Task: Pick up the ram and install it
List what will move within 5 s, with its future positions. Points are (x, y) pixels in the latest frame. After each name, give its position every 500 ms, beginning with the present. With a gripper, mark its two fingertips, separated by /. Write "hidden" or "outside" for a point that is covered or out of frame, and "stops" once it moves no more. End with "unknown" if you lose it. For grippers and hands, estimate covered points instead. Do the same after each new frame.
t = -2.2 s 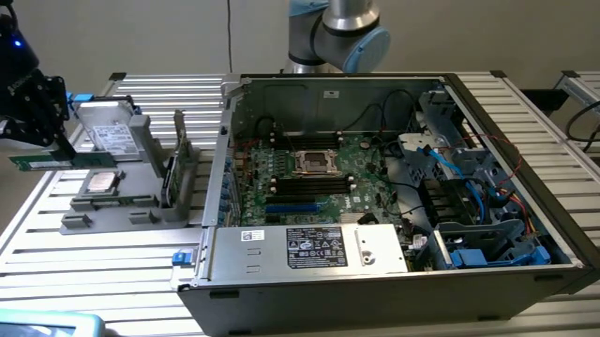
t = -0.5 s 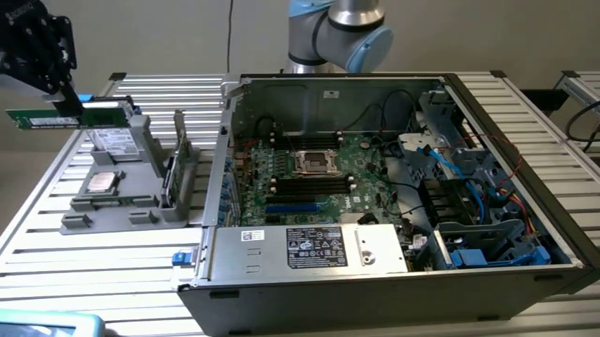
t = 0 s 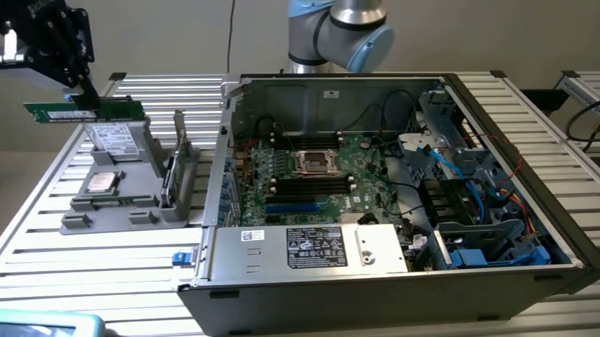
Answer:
green RAM stick: (84, 111) (104, 107) (121, 103) (138, 99) (152, 97) (167, 94) (181, 91) (196, 92) (211, 93) (226, 94) (243, 94)
gripper: (95, 106)/(94, 107) (114, 101)/(113, 102) (131, 97)/(130, 98) (147, 94)/(147, 95) (162, 91)/(162, 92) (175, 88)/(175, 89) (187, 86)/(187, 88) (201, 86)/(200, 87) (217, 87)/(216, 88) (234, 90)/(234, 91) (252, 89)/(252, 91)

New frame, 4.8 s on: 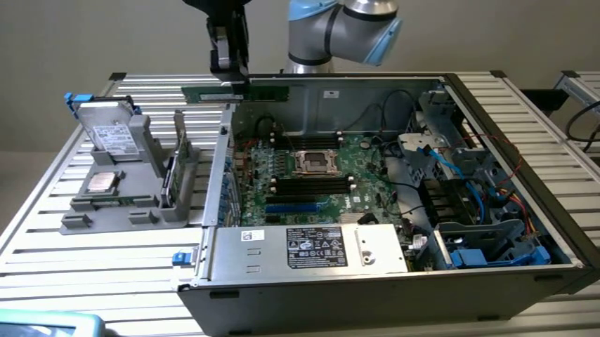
green RAM stick: (235, 95) (255, 94) (275, 94) (291, 96) (307, 98) (322, 104) (327, 108) (326, 110) (321, 111) (315, 112) (310, 112)
gripper: (245, 90)/(245, 91) (263, 89)/(263, 90) (281, 89)/(281, 90) (298, 90)/(298, 91) (315, 95)/(315, 96) (331, 100)/(331, 101) (334, 105)/(334, 106) (332, 106)/(332, 107) (324, 106)/(324, 107) (316, 109)/(316, 110) (316, 109)/(316, 110)

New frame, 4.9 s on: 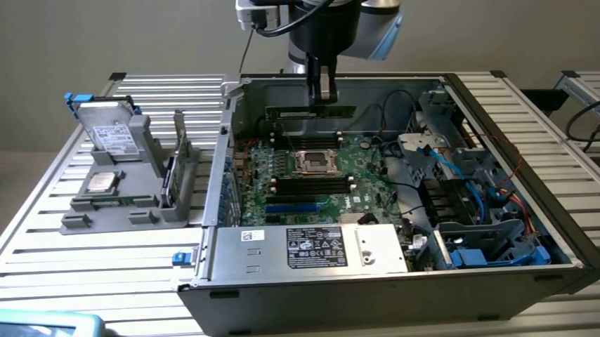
green RAM stick: (310, 112) (310, 112) (310, 114) (309, 117) (309, 122) (308, 127) (308, 130) (308, 134) (308, 137) stops
gripper: (316, 109)/(316, 110) (316, 109)/(316, 110) (316, 109)/(316, 110) (316, 113)/(316, 114) (315, 118)/(315, 119) (314, 123)/(314, 124) (314, 128)/(314, 129) (313, 132)/(313, 133) (313, 134)/(313, 135) stops

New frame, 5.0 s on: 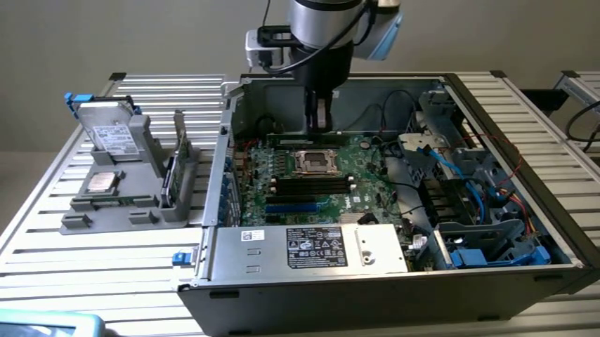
green RAM stick: (308, 140) (310, 143) (312, 145) (313, 146) (313, 149) (315, 155) (317, 160) (318, 166) (318, 168) stops
gripper: (313, 137)/(313, 138) (314, 140)/(314, 141) (318, 140)/(319, 141) (319, 143)/(319, 144) (319, 147)/(319, 148) (319, 151)/(320, 152) (321, 157)/(322, 158) (323, 163)/(323, 164) stops

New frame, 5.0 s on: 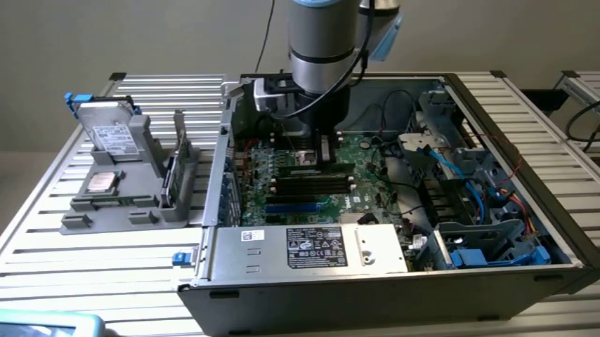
green RAM stick: (316, 170) (315, 173) (314, 176) (314, 177) (313, 179) stops
gripper: (321, 167)/(321, 168) (320, 170)/(320, 171) (319, 173)/(319, 174) (318, 174)/(318, 175) (318, 174)/(318, 175) (318, 176)/(318, 177) stops

